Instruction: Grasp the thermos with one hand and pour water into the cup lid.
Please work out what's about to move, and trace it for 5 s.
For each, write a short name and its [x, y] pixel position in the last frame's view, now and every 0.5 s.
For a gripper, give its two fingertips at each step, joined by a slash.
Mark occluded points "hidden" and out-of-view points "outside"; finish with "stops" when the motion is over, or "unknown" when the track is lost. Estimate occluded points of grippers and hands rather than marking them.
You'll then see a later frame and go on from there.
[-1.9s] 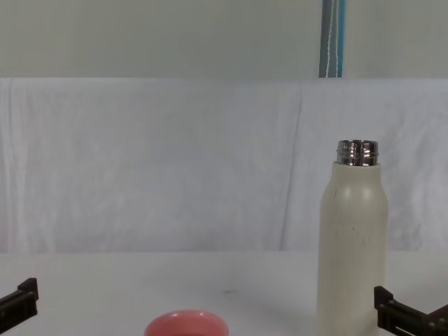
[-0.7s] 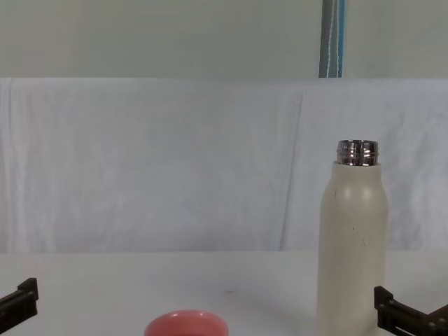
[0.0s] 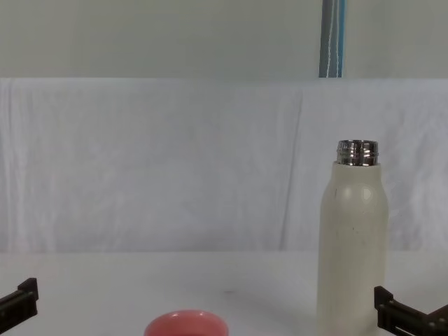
robot's right gripper: [376, 287]/outside [376, 287]/outside [376, 287]/outside [376, 287]/outside [375, 282]/[446, 272] [370, 265]/[435, 263] [360, 265]/[420, 263] [347, 271]/[405, 268] [339, 275]/[397, 272] [331, 272]/[388, 270] [322, 269]/[378, 266]

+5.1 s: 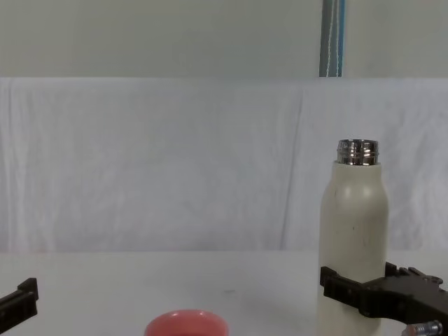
cream thermos bottle: [353, 251] [351, 250] [349, 249] [349, 249] [351, 249] [352, 249] [354, 245] [359, 226] [364, 208] [349, 219] [335, 229]
robot's right gripper: [321, 268]/[377, 265] [315, 264]/[370, 261] [309, 267]/[363, 264] [309, 266]/[363, 263] [311, 267]/[362, 263] [311, 267]/[363, 263] [313, 263]/[365, 259] [322, 248]/[374, 236] [329, 235]/[382, 210] [320, 249]/[369, 207] [323, 261]/[369, 209]

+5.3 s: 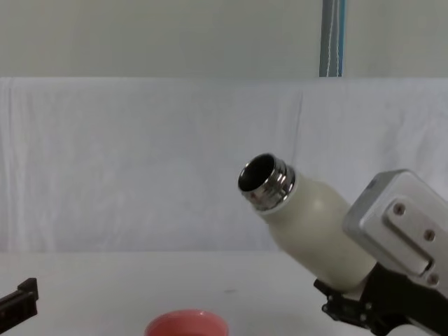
cream thermos bottle: [326, 236] [318, 251] [310, 263] [302, 264] [302, 263] [302, 262] [303, 261] [304, 260] [304, 260] [305, 258] [307, 257]
robot's right gripper: [316, 279]/[359, 223] [308, 297]/[349, 237] [308, 299]/[345, 237] [307, 298]/[336, 234] [304, 295]/[326, 229] [304, 286]/[323, 221] [306, 281]/[323, 216] [307, 278]/[324, 213] [307, 276]/[322, 212] [308, 274]/[322, 210] [310, 272]/[324, 209]

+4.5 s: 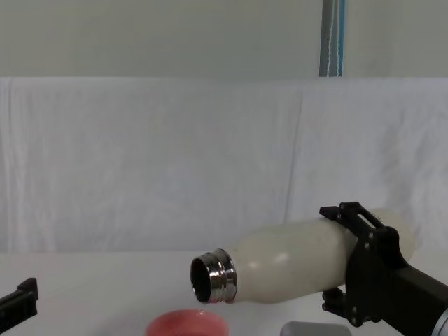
cream thermos bottle: [305, 258] [307, 257] [308, 256] [309, 255] [309, 255] [310, 254] [309, 254] [309, 254] [309, 254] [306, 253] [307, 246]

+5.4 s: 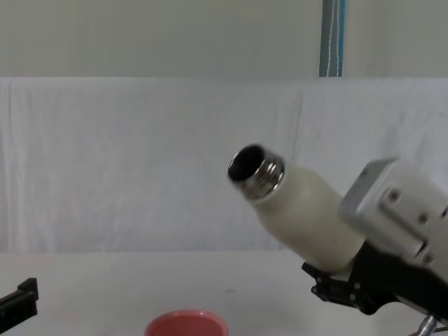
cream thermos bottle: [316, 222] [355, 201] [378, 209] [375, 227] [366, 238] [357, 244] [353, 249] stops
robot's right gripper: [303, 262]/[343, 206] [322, 235]/[373, 202] [337, 229]/[389, 220] [333, 248]/[383, 243] [326, 255]/[375, 250] [316, 260]/[364, 254] [312, 268]/[360, 261] stops

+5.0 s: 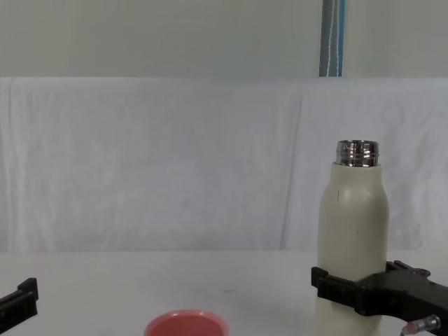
robot's right gripper: [312, 268]/[363, 261] [313, 269]/[364, 260] [319, 267]/[370, 257] [336, 267]/[388, 258] [342, 270]/[395, 261] [348, 276]/[403, 267] [365, 265]/[423, 255] [350, 273]/[412, 257] [332, 291]/[395, 274] [322, 302]/[384, 286] [323, 301]/[385, 285]

